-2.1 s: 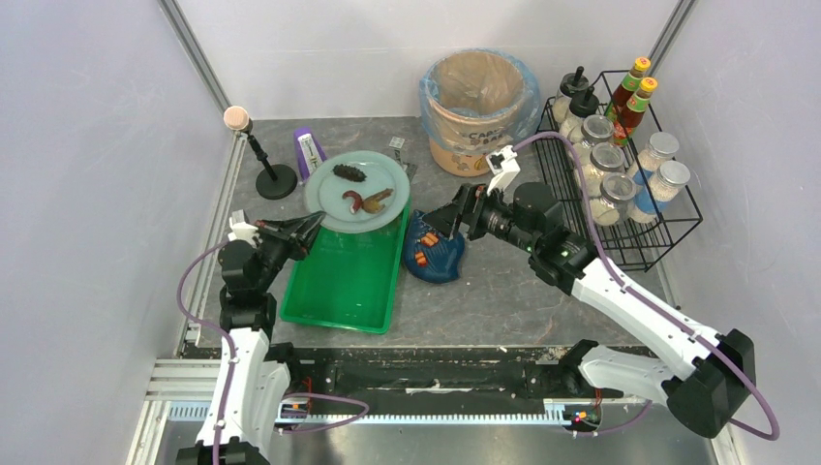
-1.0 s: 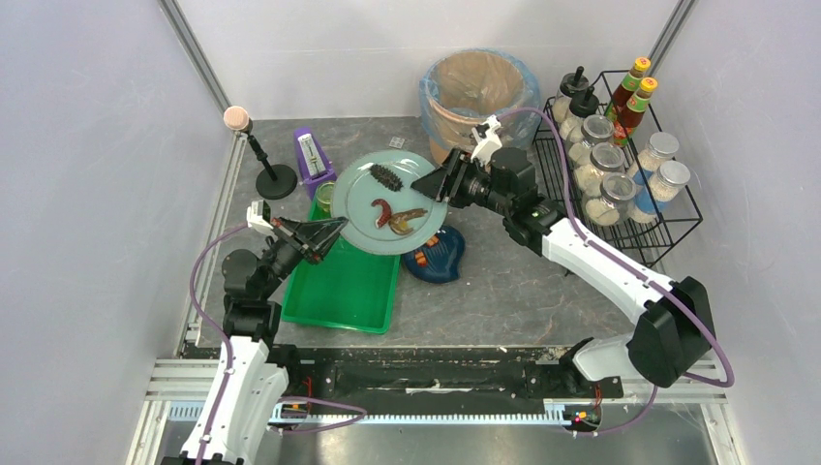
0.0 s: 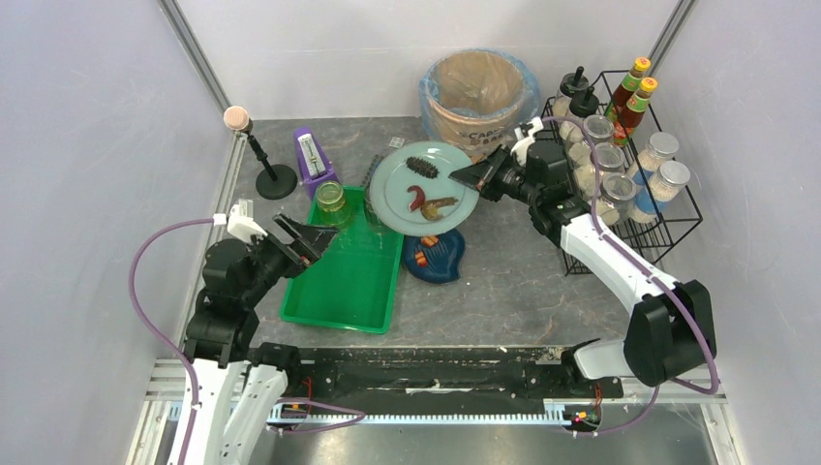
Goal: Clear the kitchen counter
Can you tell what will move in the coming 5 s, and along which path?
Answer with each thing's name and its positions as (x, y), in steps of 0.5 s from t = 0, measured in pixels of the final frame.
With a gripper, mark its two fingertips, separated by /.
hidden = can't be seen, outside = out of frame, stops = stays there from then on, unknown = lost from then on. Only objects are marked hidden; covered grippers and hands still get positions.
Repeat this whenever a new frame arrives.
round grey-green plate: (423, 188) (465, 115) (498, 73) (501, 64) (509, 59) (517, 54) (466, 142) (403, 248) (368, 271) (344, 268) (346, 273)
robot's left gripper: (314, 244)/(335, 228) (305, 266)/(336, 257) (321, 276)/(350, 269) (325, 271)/(354, 265) (325, 270)/(353, 265) (321, 260)/(350, 255) (297, 253)/(330, 245) (289, 259)/(323, 249) (286, 262)/(320, 252) (289, 265)/(323, 256) (290, 267)/(324, 258)
robot's right gripper: (454, 174)/(455, 175) (498, 111)/(499, 112) (531, 72)/(532, 74) (528, 57)/(529, 58) (521, 52)/(523, 53) (552, 47)/(554, 48) (497, 132)/(498, 132) (426, 227)/(427, 227) (388, 248)/(390, 248) (355, 246)/(368, 246) (360, 255)/(386, 249)

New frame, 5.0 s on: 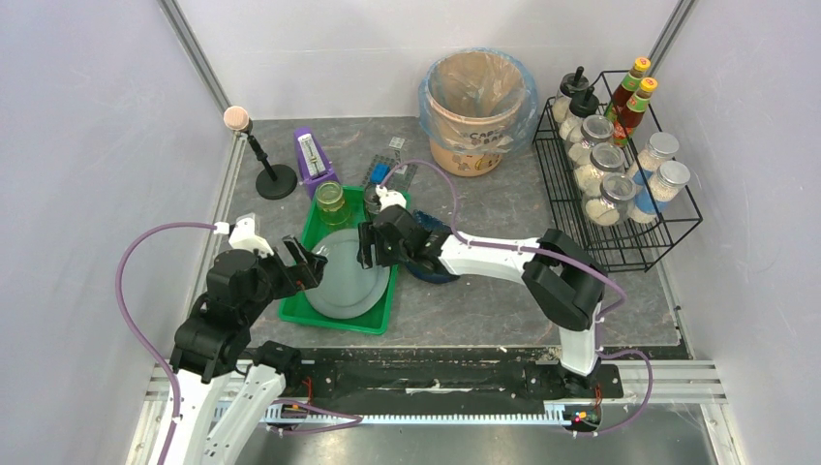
dark blue shell-shaped dish: (434, 249) (434, 249) (434, 249) (434, 249) (434, 249) (436, 251) (453, 253) (461, 147) (486, 103) (505, 65) (493, 51)
robot's left gripper: (290, 267)/(324, 258) (289, 267)/(323, 258) (288, 268)/(322, 259) (289, 268)/(322, 259) (289, 268)/(322, 259) (291, 270)/(325, 261) (295, 273)/(328, 265) (295, 277)/(327, 268) (280, 275)/(312, 265) (264, 275)/(296, 262) (263, 275)/(295, 261)
robot's right gripper: (360, 256)/(385, 250) (396, 226)/(432, 218) (463, 239)/(498, 242) (460, 247)/(480, 249) (447, 241)/(459, 242) (461, 247)/(462, 247) (479, 235)/(480, 235) (494, 143)/(494, 144) (526, 91)/(527, 92) (534, 79)/(535, 80) (523, 55)/(524, 55)

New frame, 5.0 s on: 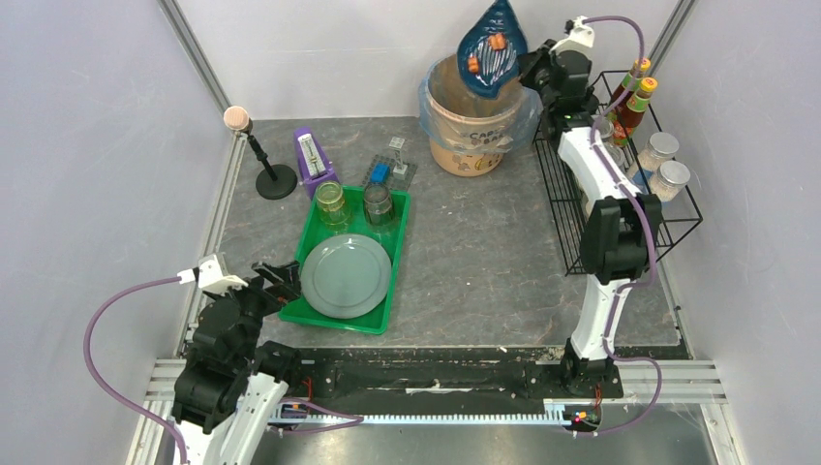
dark blue shell-shaped dish: (493, 51) (484, 64) (502, 43) (509, 58) (462, 178) (401, 257) (354, 257) (345, 271) stops
robot's right gripper: (523, 55)/(524, 55) (502, 72)/(503, 72) (536, 40)/(537, 40) (550, 63)/(551, 63) (498, 174)/(499, 174) (424, 249)/(425, 249) (384, 249)/(385, 249) (373, 260)/(374, 260) (353, 245)/(383, 247) (397, 209)/(436, 207) (514, 180)/(560, 188)

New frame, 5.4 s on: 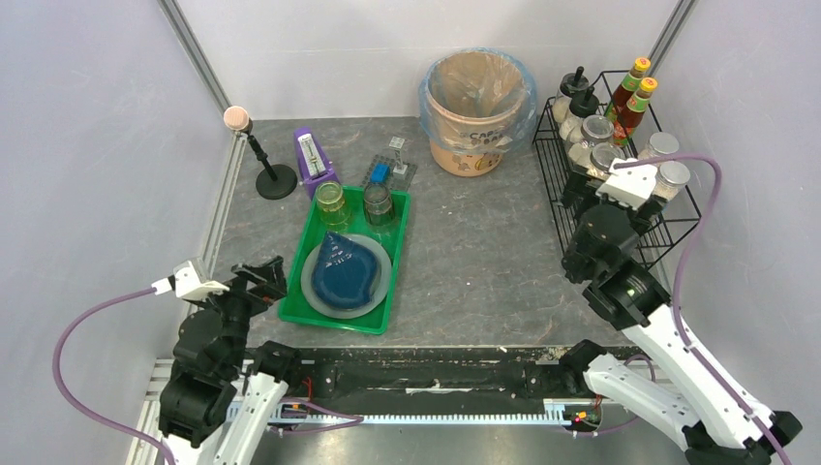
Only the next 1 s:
robot's left gripper: (246, 272)/(278, 256) (236, 248)/(273, 234) (196, 254)/(239, 246)
robot's right gripper: (587, 175)/(637, 194) (644, 210)/(694, 238) (659, 236)/(707, 264)

